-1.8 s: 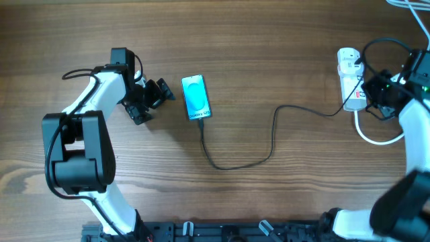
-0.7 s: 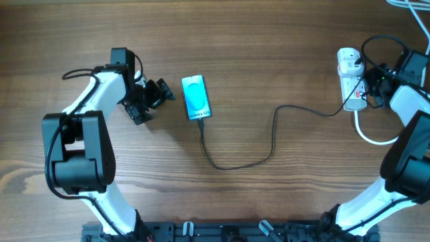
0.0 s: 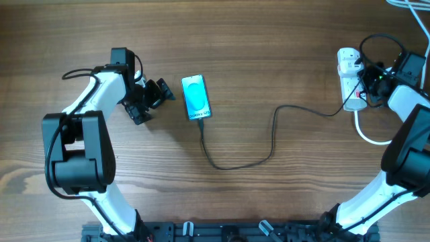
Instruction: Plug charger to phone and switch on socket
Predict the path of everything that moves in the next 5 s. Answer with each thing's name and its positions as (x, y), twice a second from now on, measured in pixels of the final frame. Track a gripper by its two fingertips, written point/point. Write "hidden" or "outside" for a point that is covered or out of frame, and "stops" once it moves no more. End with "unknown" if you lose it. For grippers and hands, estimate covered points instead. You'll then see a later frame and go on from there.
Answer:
robot's left gripper: (152, 117)/(174, 99) (152, 116)/(174, 98) (152, 116)/(174, 98) (149, 119)/(173, 101) (128, 95)/(159, 84) (111, 101)/(148, 96) (111, 102)/(148, 97) (105, 109)/(142, 103) (88, 145)/(125, 133) (97, 125)/(128, 118) (105, 132)/(133, 125)
robot's right gripper: (363, 75)/(363, 75) (360, 77)/(360, 77) (361, 93)/(361, 93) (416, 57)/(416, 57) (332, 89)/(355, 94) (319, 102)/(356, 107) (316, 99)/(354, 105) (307, 91)/(343, 99) (292, 90)/(324, 100) (283, 75)/(312, 84) (282, 72)/(310, 81)

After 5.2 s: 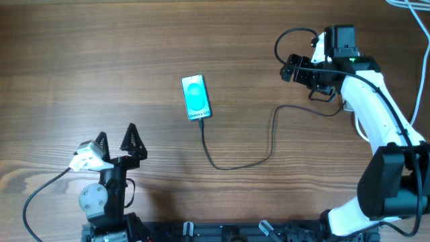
robot's right gripper: (282, 72)/(310, 81) (282, 72)/(310, 81) (282, 72)/(310, 81) (282, 72)/(310, 81) (295, 53)/(326, 62) (322, 61)/(360, 66) (301, 101)/(338, 92) (294, 130)/(330, 113) (296, 128)/(329, 119) (302, 126)/(334, 122) (302, 126)/(334, 122)

